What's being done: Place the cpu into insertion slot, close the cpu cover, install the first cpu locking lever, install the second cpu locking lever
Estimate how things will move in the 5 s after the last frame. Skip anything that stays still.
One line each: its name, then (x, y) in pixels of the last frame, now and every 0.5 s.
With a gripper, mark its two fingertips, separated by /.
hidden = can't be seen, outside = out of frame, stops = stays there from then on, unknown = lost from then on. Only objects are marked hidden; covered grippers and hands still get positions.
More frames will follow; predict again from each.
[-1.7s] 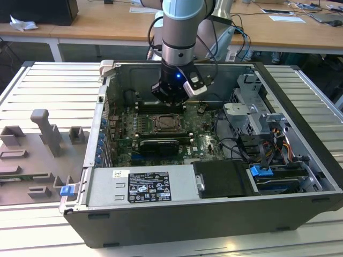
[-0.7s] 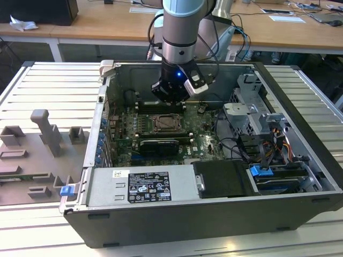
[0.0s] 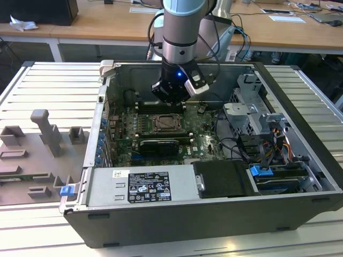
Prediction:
gripper: (173, 112)/(173, 112) (173, 110)/(173, 110) (173, 111)/(173, 111) (174, 113)/(174, 113) (174, 114)/(174, 114) (174, 115)/(174, 115) (174, 116)/(174, 116) (174, 117)/(174, 117) (175, 116)/(174, 116) (175, 120)/(174, 120) (174, 122)/(174, 122)

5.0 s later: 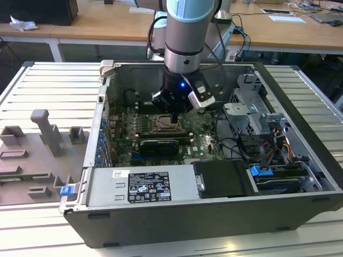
metal cpu locking lever: (165, 124) (165, 124) (165, 126) (165, 128) (164, 130) stops
gripper: (174, 122)/(174, 122) (174, 127)/(174, 127) (171, 127)/(170, 127) (165, 127)/(165, 127) (160, 129)/(159, 129) (158, 130)/(157, 130) (157, 130)/(157, 130) (157, 131)/(157, 131) (154, 133)/(154, 133) stops

